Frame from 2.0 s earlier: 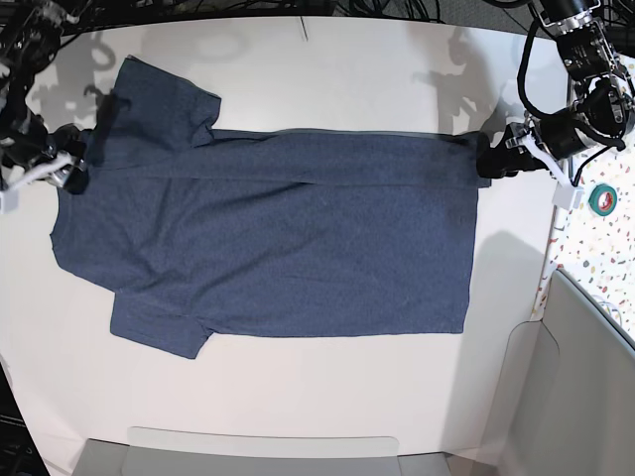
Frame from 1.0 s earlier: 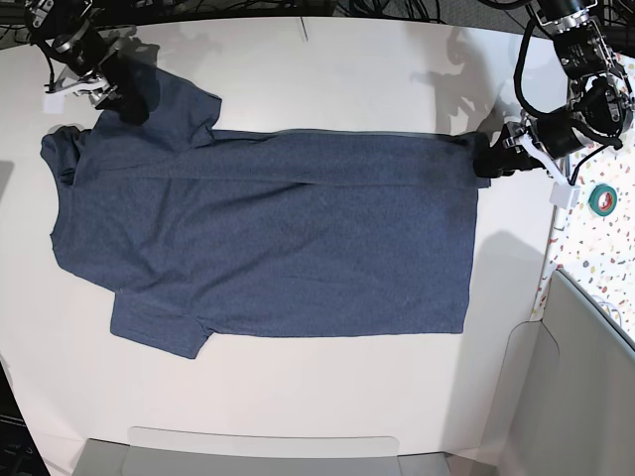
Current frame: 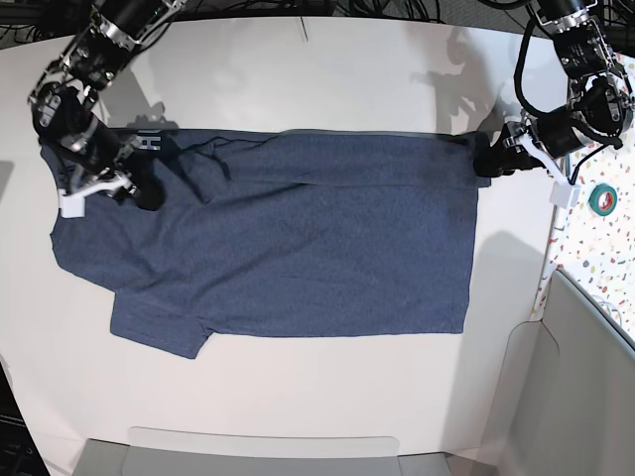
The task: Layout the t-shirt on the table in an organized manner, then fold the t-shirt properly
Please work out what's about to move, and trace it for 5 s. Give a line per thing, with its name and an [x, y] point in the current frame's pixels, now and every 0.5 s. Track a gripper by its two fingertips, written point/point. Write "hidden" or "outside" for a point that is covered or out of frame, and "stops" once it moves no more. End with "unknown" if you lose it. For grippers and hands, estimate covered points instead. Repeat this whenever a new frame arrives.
robot's left gripper: [490, 165]/[479, 166] [488, 164]/[476, 165] [465, 156]/[453, 156] [464, 151]/[453, 150] [464, 151]/[452, 150] [464, 151]/[453, 150] [510, 136]/[500, 140] [479, 147]/[471, 158] [496, 148]/[488, 166] [501, 129]/[493, 146] [491, 133]/[485, 153]
robot's right gripper: [163, 198]/[163, 198] [202, 224]/[200, 221] [174, 225]/[159, 199] [77, 139]/[73, 126] [77, 139]/[79, 124] [84, 159]/[84, 149] [84, 153]/[84, 152] stops

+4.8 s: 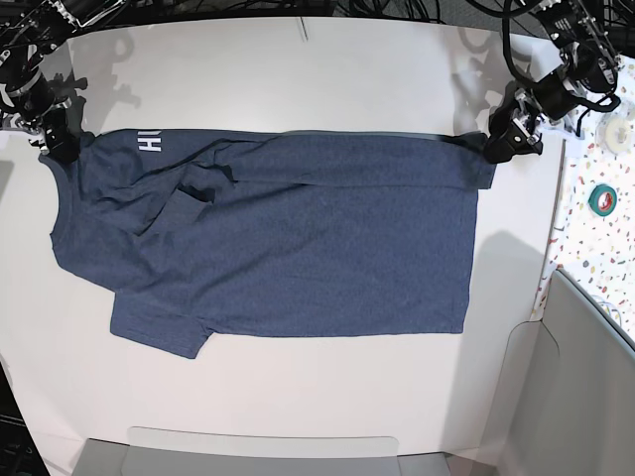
navy blue t-shirt: [264, 236] [264, 236] [262, 230] [261, 224] [262, 191] [262, 166] [262, 155] stops
robot's left gripper: [492, 128]/[486, 150] [477, 132]/[473, 153] [461, 144]/[455, 165] [458, 155]/[458, 156] [472, 117]/[471, 118] [473, 65]/[472, 66] [472, 67]/[470, 69] [481, 52]/[472, 61] [535, 67]/[524, 76] [536, 77]/[525, 85] [537, 77]/[526, 86]
robot's right gripper: [83, 151]/[83, 150] [83, 151]/[83, 149] [83, 150]/[83, 149] [83, 149]/[83, 148] [74, 99]/[74, 98] [68, 77]/[67, 75] [68, 73]/[68, 71] [62, 62]/[55, 47] outside [22, 260]/[14, 243] [84, 271]/[74, 254]

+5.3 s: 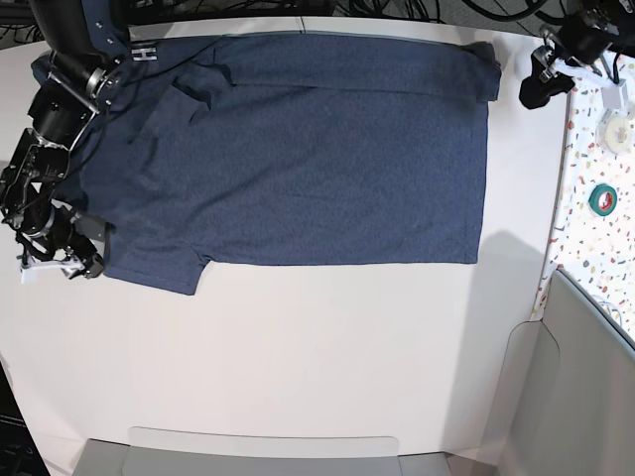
navy blue t-shirt: [262, 154] [262, 153] [263, 153] [263, 153] [263, 153] [263, 153] [263, 153] [260, 161] [256, 175] [252, 196] [252, 203]
robot's left gripper: [537, 88]/[527, 97] [537, 85]/[526, 94] [569, 151]/[557, 158] [522, 206]/[516, 219] [494, 224]/[485, 238] [483, 229]/[473, 242] [453, 232]/[444, 242] [452, 240]/[452, 240] stops
robot's right gripper: [104, 263]/[92, 246] [141, 272]/[128, 256] [144, 259]/[143, 258] [144, 258]/[144, 257] [145, 258]/[145, 258] [147, 258]/[146, 257] [147, 258]/[147, 258] [137, 267]/[136, 266] [102, 312]/[102, 312] [110, 351]/[109, 351] [104, 357]/[103, 357]

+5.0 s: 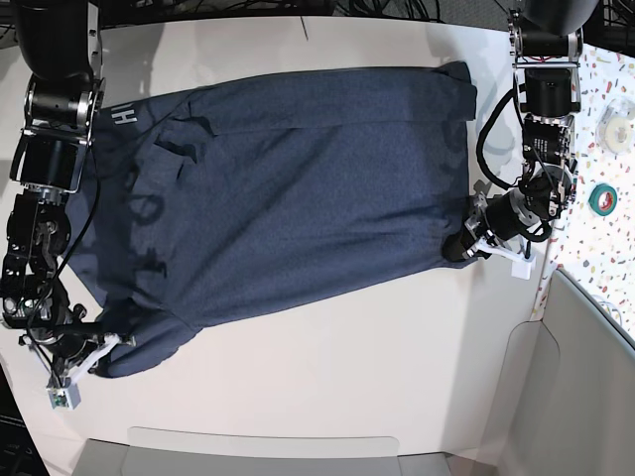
navy blue t-shirt: [252, 203] [250, 191] [252, 181] [264, 167] [266, 158] [265, 156] [264, 154] [263, 153] stops
robot's left gripper: [452, 239]/[452, 239] [447, 228]/[446, 229] [445, 250]/[444, 250] [463, 227]/[462, 227] [458, 192]/[457, 192] [457, 179]/[456, 179] [457, 179]/[456, 179] [455, 165]/[455, 165] [449, 163]/[441, 164] [448, 157]/[439, 157] [495, 159]/[482, 162]
robot's right gripper: [104, 357]/[103, 357] [117, 295]/[116, 295] [129, 249]/[128, 249] [94, 216]/[93, 217] [94, 210]/[93, 210] [94, 203]/[94, 204] [100, 188]/[99, 188] [101, 181]/[100, 181] [101, 179]/[100, 179] [76, 178]/[55, 180] [79, 173]/[57, 175]

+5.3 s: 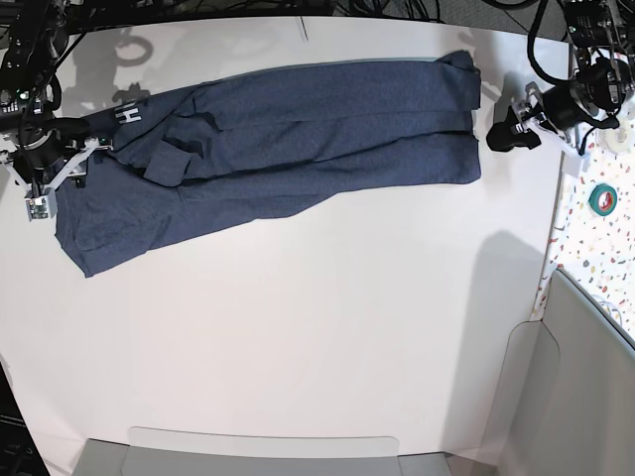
navy blue t-shirt: [258, 152] [258, 152] [258, 152] [258, 152] [257, 153] [247, 159] [208, 163] [183, 165] [176, 165] stops
robot's left gripper: [508, 136]/[493, 142] [486, 109]/[472, 118] [463, 111]/[452, 121] [448, 122]/[437, 133] [443, 124]/[442, 125] [430, 147]/[429, 148] [311, 158]/[310, 157] [260, 160]/[259, 159] [214, 171]/[213, 171] [216, 181]/[212, 181] [218, 183]/[202, 177]
robot's right gripper: [83, 173]/[62, 174] [82, 173]/[61, 175] [87, 172]/[65, 173] [92, 170]/[70, 171] [90, 173]/[68, 174] [29, 165]/[10, 158] outside outside outside [3, 129]/outside [3, 133]/outside

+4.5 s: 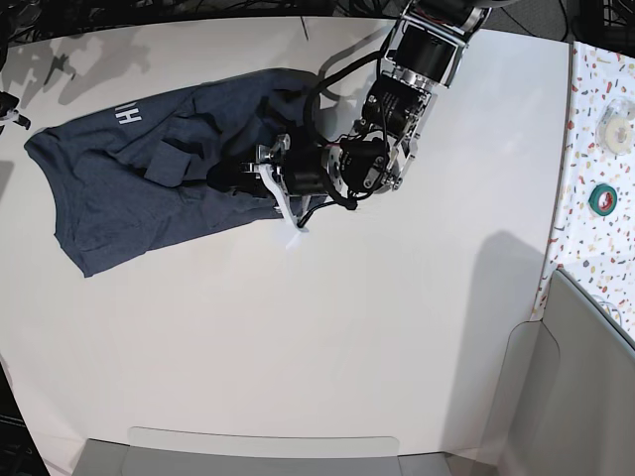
robot's left gripper: [216, 181]/[212, 181] [218, 183]/[202, 177] [283, 151]/[282, 150] [277, 146]/[277, 145] [252, 112]/[251, 111] [278, 123]/[277, 123] [271, 107]/[270, 107] [251, 112]/[250, 111] [205, 114]/[205, 113] [167, 145]/[167, 144] [317, 177]/[316, 177]
robot's right gripper: [3, 129]/outside [3, 133]/outside [15, 130]/outside [23, 136]/[7, 126] [23, 136]/[7, 126] [23, 135]/[7, 126] [23, 134]/[7, 125] stops

